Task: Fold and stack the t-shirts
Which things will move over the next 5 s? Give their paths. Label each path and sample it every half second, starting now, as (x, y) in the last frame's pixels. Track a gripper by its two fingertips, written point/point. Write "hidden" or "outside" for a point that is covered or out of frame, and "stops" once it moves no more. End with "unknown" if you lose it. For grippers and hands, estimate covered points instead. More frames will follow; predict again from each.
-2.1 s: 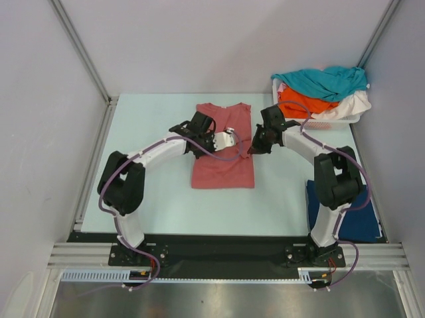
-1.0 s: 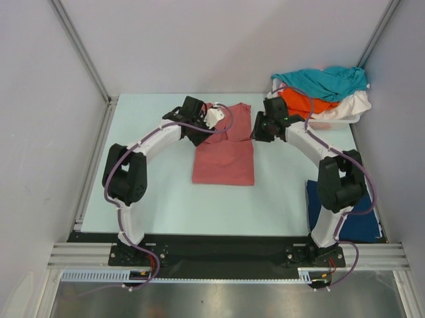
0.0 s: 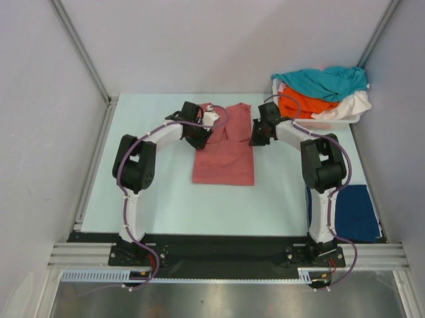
salmon-red t-shirt: (223, 144) (223, 144) (223, 144) (223, 144) (223, 144) (223, 149) (219, 176) (216, 175) (218, 165) stops
robot's left gripper: (199, 143)/(204, 147) (198, 144)/(198, 144) (191, 138)/(200, 145) (194, 162)/(199, 175) (195, 171)/(199, 183) (196, 183)/(196, 183) (178, 205)/(178, 205) (185, 169)/(185, 169) (191, 146)/(191, 146) (180, 133)/(190, 141) (174, 144)/(186, 151)
robot's right gripper: (250, 144)/(251, 145) (253, 144)/(253, 144) (253, 143)/(261, 145) (248, 180)/(258, 182) (247, 181)/(253, 183) (251, 185)/(251, 185) (246, 220)/(246, 220) (251, 169)/(251, 169) (250, 149)/(250, 149) (257, 139)/(266, 143) (243, 159)/(255, 163)

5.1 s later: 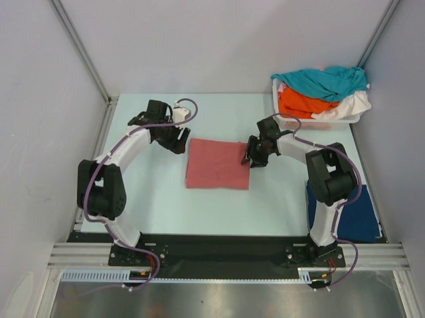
salmon-red t-shirt: (218, 164) (222, 166) (247, 181) (254, 184) (256, 183) (258, 183) (268, 185) (270, 188) (290, 198) (312, 211) (334, 207)
robot's left gripper: (172, 144)/(184, 151) (169, 146)/(181, 154) (167, 142)/(180, 151) (172, 145)/(184, 154) (173, 146)/(185, 154) (173, 146)/(185, 154) (171, 145)/(183, 154) (171, 140)/(183, 148) (169, 131)/(182, 139) stops
robot's right gripper: (242, 163)/(250, 166) (251, 168)/(251, 168) (277, 187)/(277, 187) (285, 186)/(297, 190) (277, 184)/(290, 194) (280, 186)/(280, 186) (296, 187)/(296, 187) (292, 181)/(292, 181) (313, 187)/(313, 187) (339, 198)/(339, 198) (358, 188)/(358, 188)

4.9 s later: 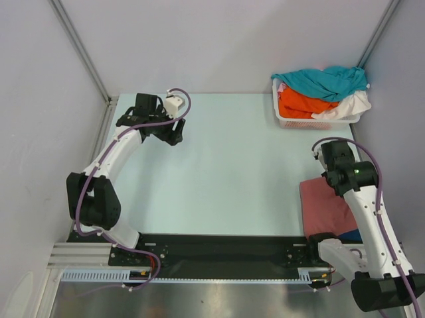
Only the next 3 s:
salmon-red t-shirt: (333, 207) (341, 207) (345, 208) (346, 209) stops
robot's left gripper: (169, 131)/(181, 139) (168, 131)/(181, 139) (167, 131)/(180, 139) (165, 130)/(178, 138) (163, 130)/(176, 138) (149, 139)/(167, 151) (133, 165)/(155, 177)
robot's right gripper: (356, 189)/(356, 189) (363, 187)/(363, 187) (370, 196)/(370, 196) (367, 201)/(374, 196) (369, 165)/(398, 163) (314, 147)/(339, 152) (298, 163)/(321, 166)

